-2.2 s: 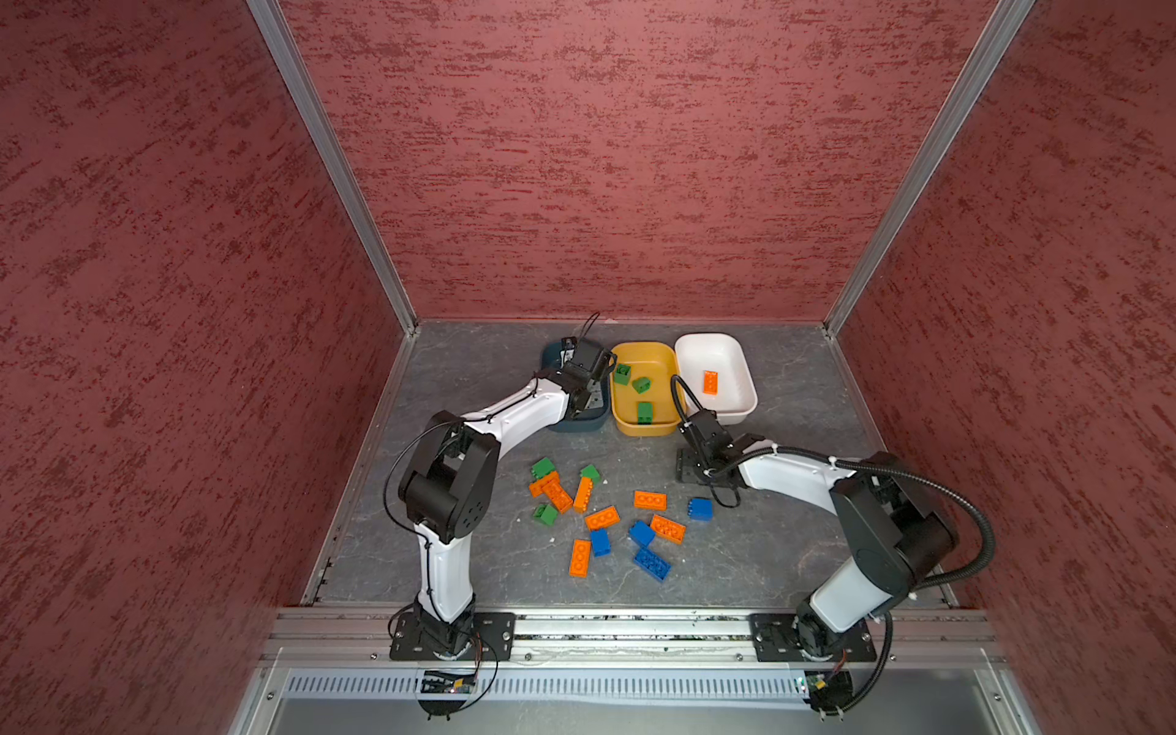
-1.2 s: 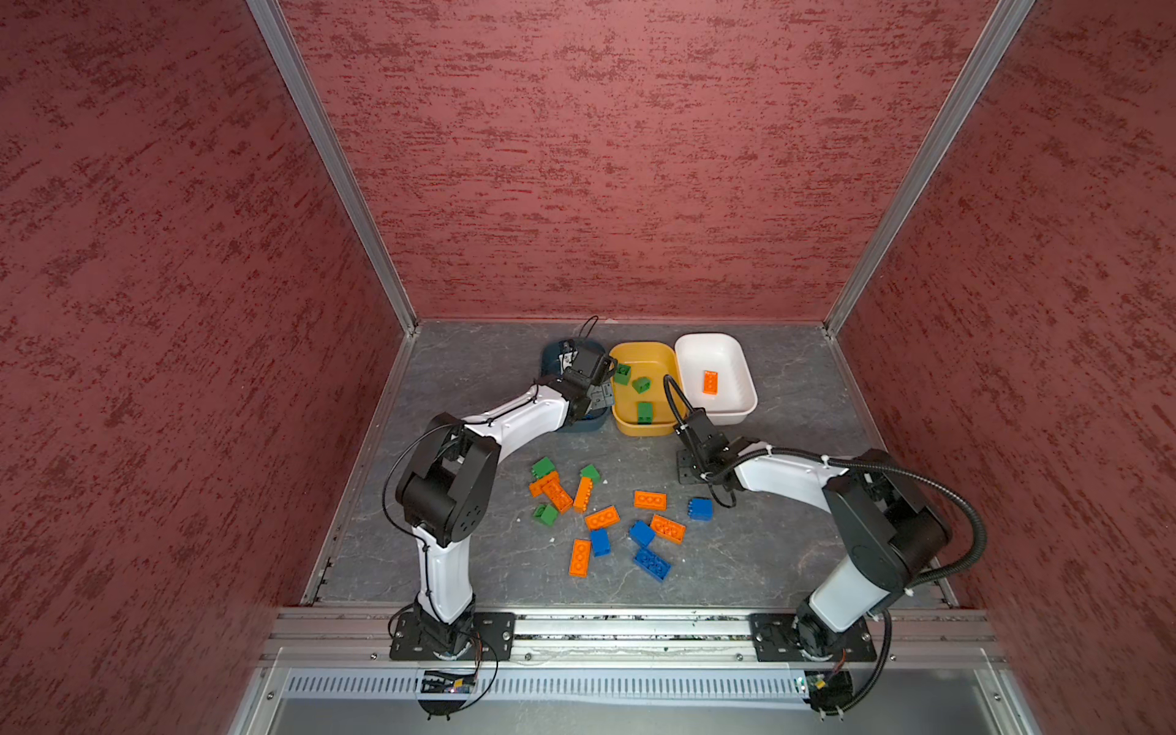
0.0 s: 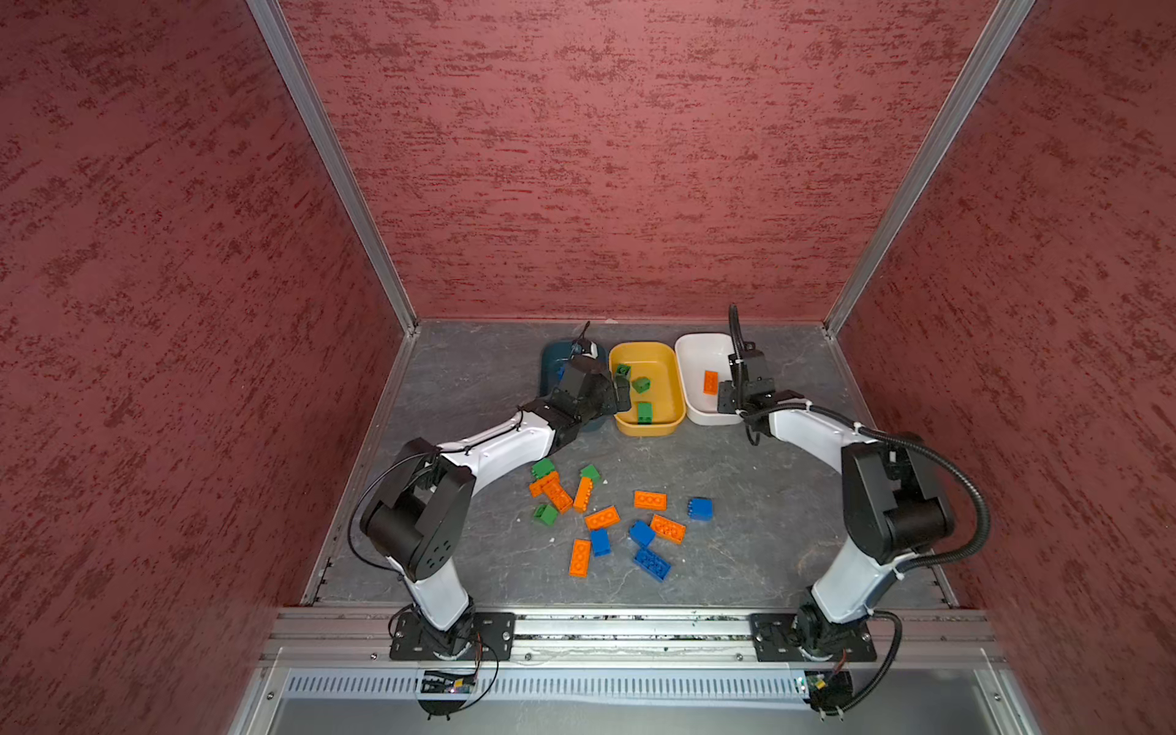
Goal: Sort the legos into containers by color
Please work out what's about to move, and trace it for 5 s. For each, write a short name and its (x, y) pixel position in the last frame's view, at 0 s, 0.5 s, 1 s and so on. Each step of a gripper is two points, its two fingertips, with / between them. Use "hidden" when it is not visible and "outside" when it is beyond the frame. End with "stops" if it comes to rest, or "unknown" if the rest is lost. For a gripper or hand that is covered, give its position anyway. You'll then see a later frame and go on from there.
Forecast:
orange brick: (649, 500) (649, 500) (649, 500) (649, 500) (651, 478) (656, 442) hidden (726, 395) stops
robot's left gripper: (588, 388)/(628, 384) (585, 394)/(625, 390) (581, 400)/(620, 397) (564, 403)/(603, 394) (557, 406)/(596, 395) (564, 407)/(602, 398) (563, 425)/(603, 421) (565, 458)/(607, 462) (571, 471)/(604, 471) (578, 474)/(603, 474) (581, 476)/(599, 476)
robot's right gripper: (730, 392)/(744, 393) (717, 396)/(747, 395) (662, 472)/(685, 451) (640, 511)/(651, 483) (645, 506)/(650, 489) (649, 457)/(656, 446) (720, 387)/(733, 387) (723, 379)/(741, 380) (714, 372)/(756, 374) stops

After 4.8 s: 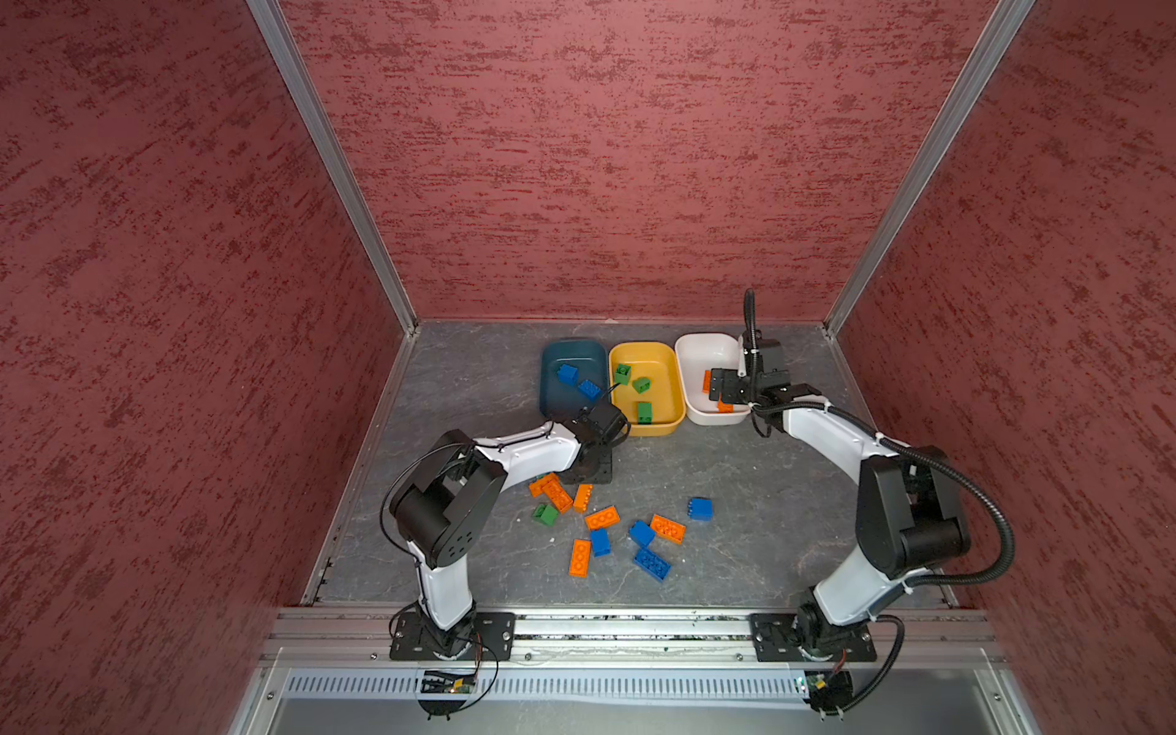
robot's left gripper: (580, 475)/(601, 475) (584, 471)/(601, 471) (621, 414)/(639, 415) (627, 383)/(646, 386) (627, 386)/(667, 395) (618, 415)/(658, 431) (629, 500)/(663, 529) (628, 522)/(650, 542) (633, 520)/(647, 534) (614, 474)/(631, 480) (572, 397)/(590, 398)
robot's right gripper: (713, 380)/(754, 382) (709, 387)/(750, 390) (712, 390)/(753, 394) (717, 390)/(759, 395) (717, 391)/(757, 399) (703, 405)/(741, 410) (701, 411)/(737, 417) (701, 408)/(737, 414) (695, 414)/(730, 415) (664, 432)/(697, 421) (671, 425)/(708, 420)

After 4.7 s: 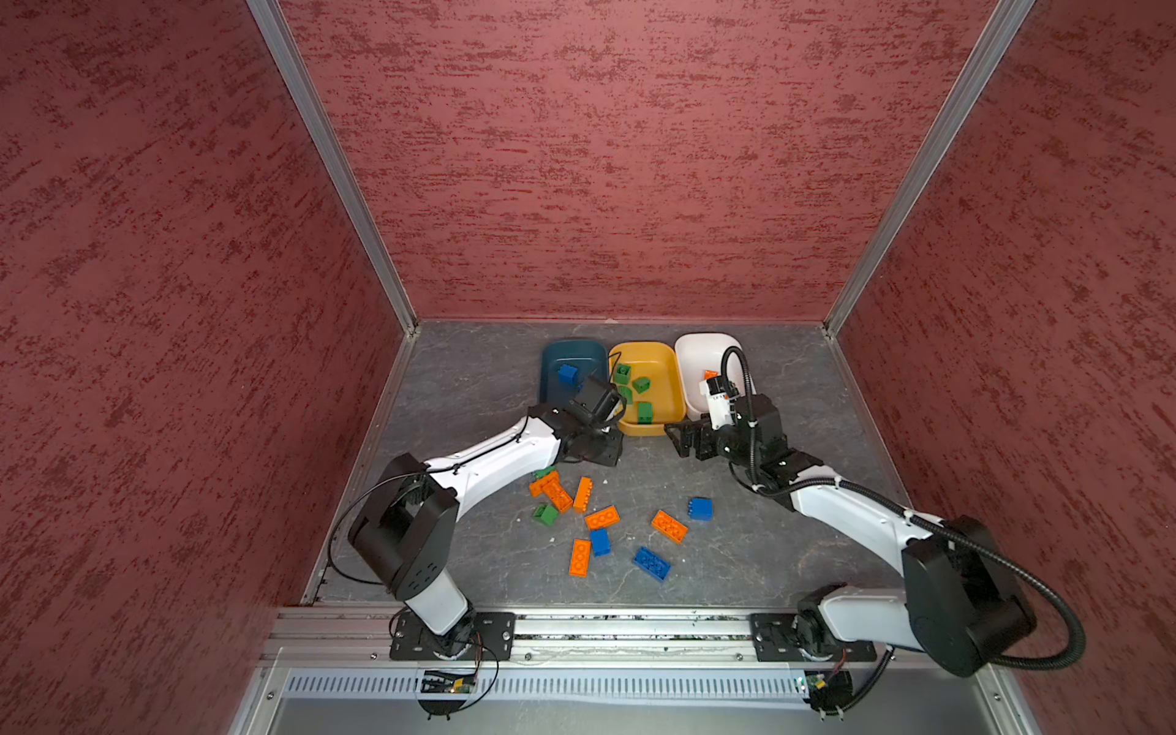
orange brick: (669, 526) (669, 526) (669, 526) (669, 526) (669, 526) hidden hidden hidden hidden (703, 379) (691, 377)
robot's left gripper: (602, 448)/(620, 452) (560, 389)/(578, 389) (548, 381)/(581, 382) (561, 375)/(603, 373) (572, 381)/(613, 375) (574, 379)/(614, 372) (574, 379)/(614, 372) (574, 380)/(614, 372) (575, 381)/(616, 373) (563, 412)/(604, 406) (563, 461)/(594, 464)
robot's right gripper: (665, 427)/(700, 418) (675, 422)/(713, 418) (674, 431)/(712, 426) (652, 462)/(685, 453) (646, 514)/(675, 501) (653, 532)/(674, 519) (657, 528)/(673, 518) (659, 492)/(672, 486) (713, 398)/(727, 399) (706, 361)/(718, 362) (690, 361)/(714, 363)

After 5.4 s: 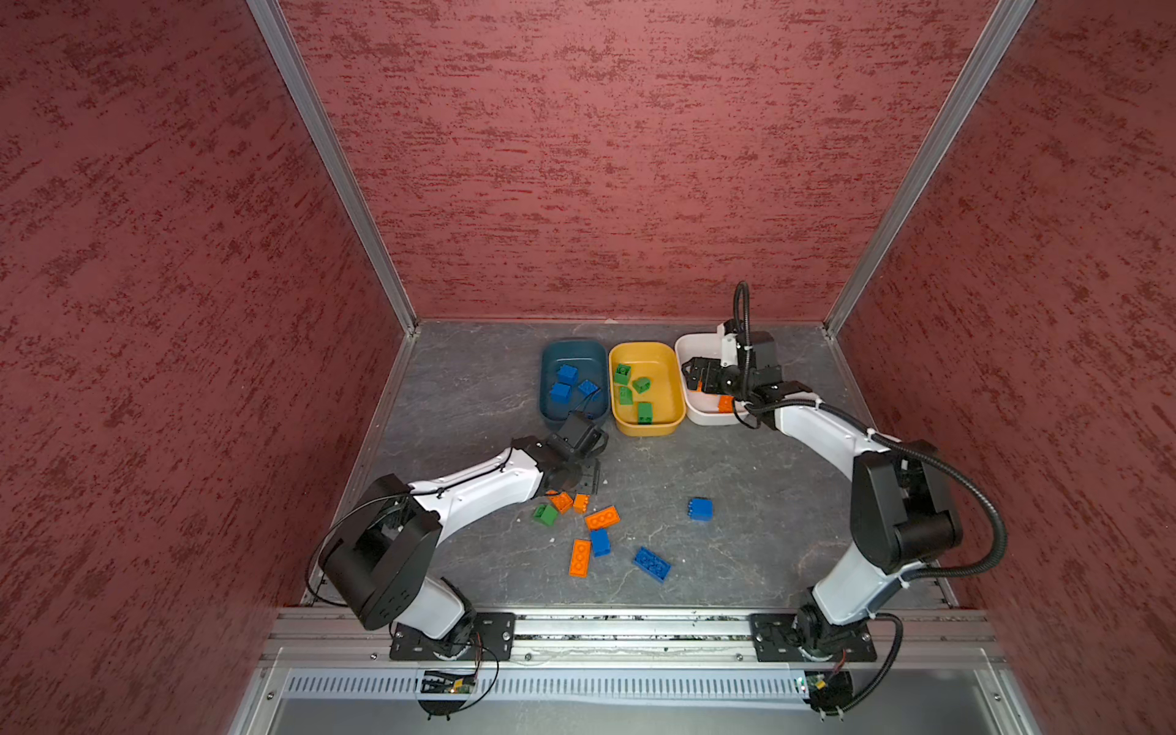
orange brick: (582, 492) (583, 492) (591, 482) (631, 419) (643, 419) hidden (717, 371) (715, 364) hidden (713, 380) (713, 380)
robot's left gripper: (565, 474)/(593, 478) (576, 485)/(594, 488) (592, 468)/(601, 470) (633, 388)/(642, 387) (644, 383)/(653, 382) (633, 389)/(665, 385) (620, 388)/(660, 388) (624, 409)/(662, 421) (654, 457)/(674, 500) (646, 525)/(636, 575) (651, 533)/(638, 574)
robot's right gripper: (683, 367)/(719, 370) (672, 378)/(710, 377) (669, 390)/(706, 385) (640, 417)/(669, 410) (636, 409)/(651, 406) (651, 399)/(661, 398) (706, 378)/(718, 380) (714, 370)/(731, 368) (707, 376)/(746, 370) (719, 379)/(761, 380) (723, 380)/(765, 384)

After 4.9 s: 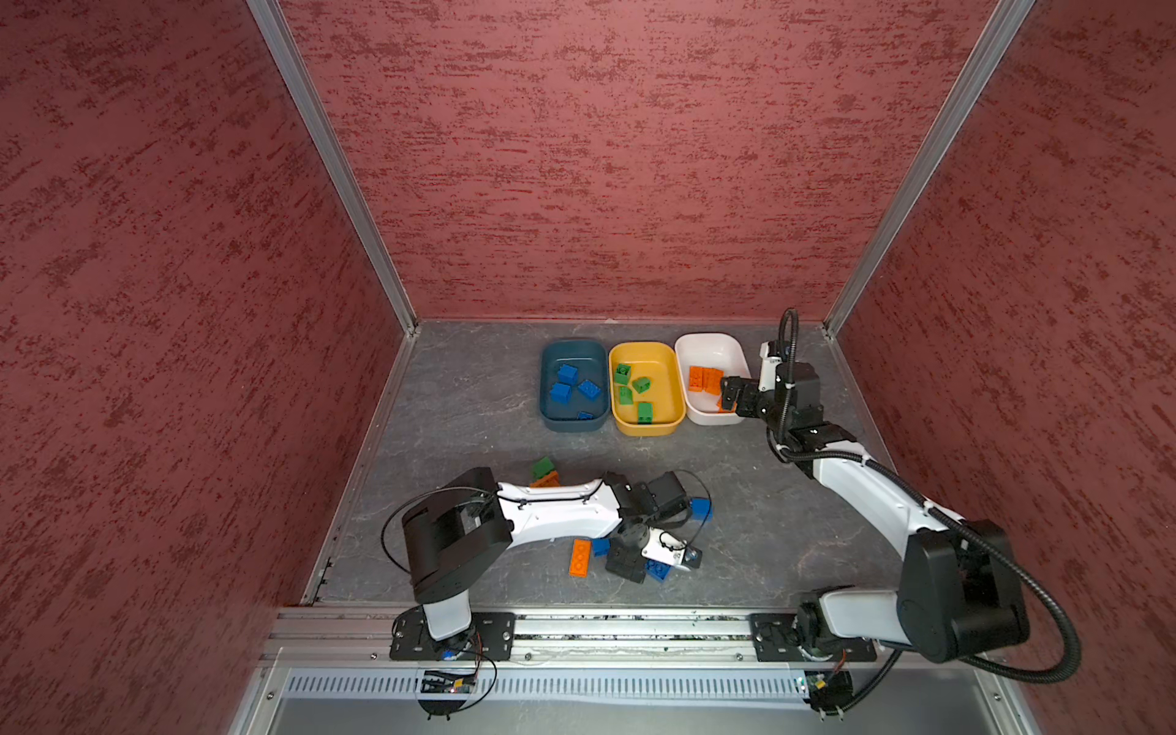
long blue brick: (650, 562) (651, 562) (652, 525) (654, 491) hidden hidden (579, 391) (579, 391) (579, 391) hidden hidden
small green brick: (542, 467) (542, 467) hidden hidden hidden (542, 467) (542, 467) hidden hidden hidden (619, 450)
robot's left gripper: (648, 534)/(634, 575) (656, 548)/(643, 580) (653, 559)/(648, 573) (650, 478)/(653, 492) (601, 403)/(612, 408) (566, 395)/(596, 397) (524, 409)/(567, 403) (518, 473)/(554, 454) (535, 472)/(552, 462) (576, 478)/(594, 471) (620, 425)/(639, 423)
robot's right gripper: (723, 380)/(765, 384) (725, 381)/(767, 385) (726, 386)/(768, 390) (714, 388)/(754, 390) (699, 391)/(737, 391) (695, 394)/(732, 392) (683, 391)/(720, 387) (675, 389)/(711, 383) (673, 391)/(709, 385) (672, 392)/(709, 385) (679, 398)/(717, 390)

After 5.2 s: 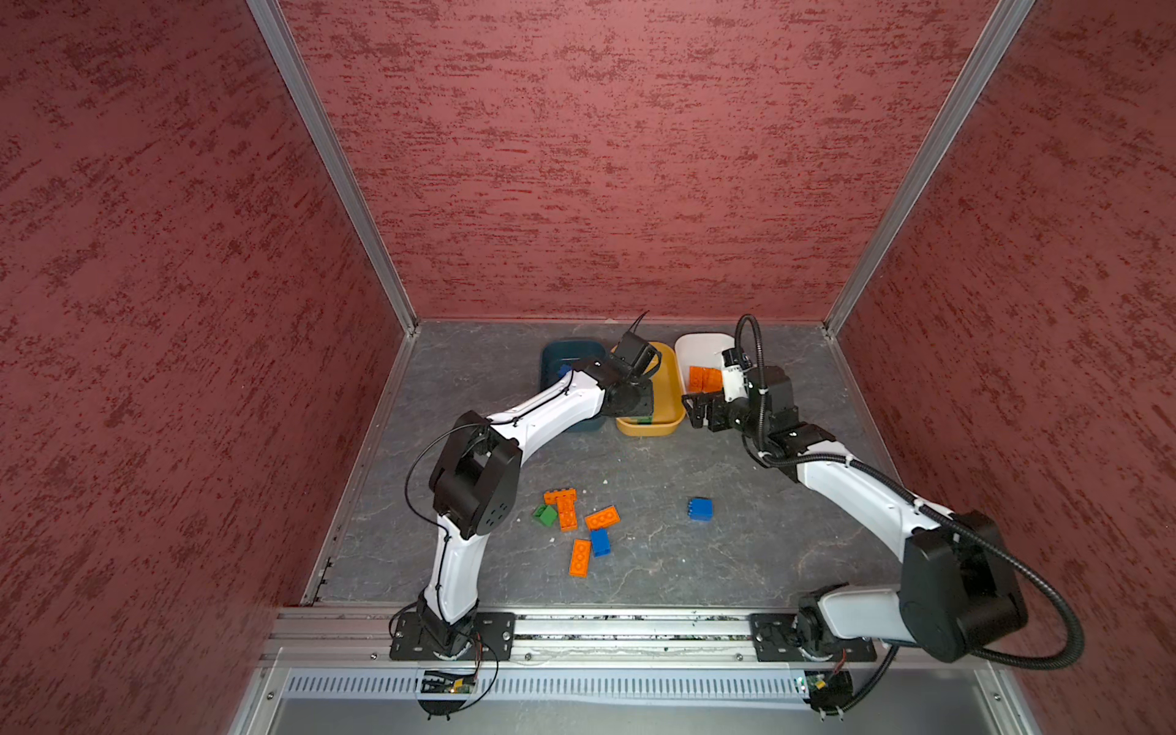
orange brick: (559, 496) (559, 496) (559, 496) (559, 496) (559, 496) (559, 496) (566, 495) (593, 492) (608, 492) stops
orange brick: (601, 518) (601, 518) (601, 518) (601, 518) (602, 517) (620, 490) (678, 411) (725, 378) (724, 379) (720, 393) hidden
robot's left gripper: (629, 405)/(647, 404) (642, 387)/(675, 386) (578, 382)/(618, 369) (530, 417)/(571, 402) (493, 446)/(530, 421) (530, 492)/(566, 465) (552, 493)/(588, 468) (590, 478)/(627, 459) (612, 471)/(651, 458) (611, 471)/(649, 458) (594, 457)/(635, 444)
robot's right gripper: (682, 399)/(721, 391) (682, 406)/(719, 396) (629, 488)/(640, 454) (617, 533)/(610, 498) (611, 530)/(605, 508) (628, 513)/(626, 498) (676, 417)/(686, 407) (723, 385)/(736, 382) (726, 373)/(740, 372) (723, 376)/(748, 373) (677, 405)/(702, 394)

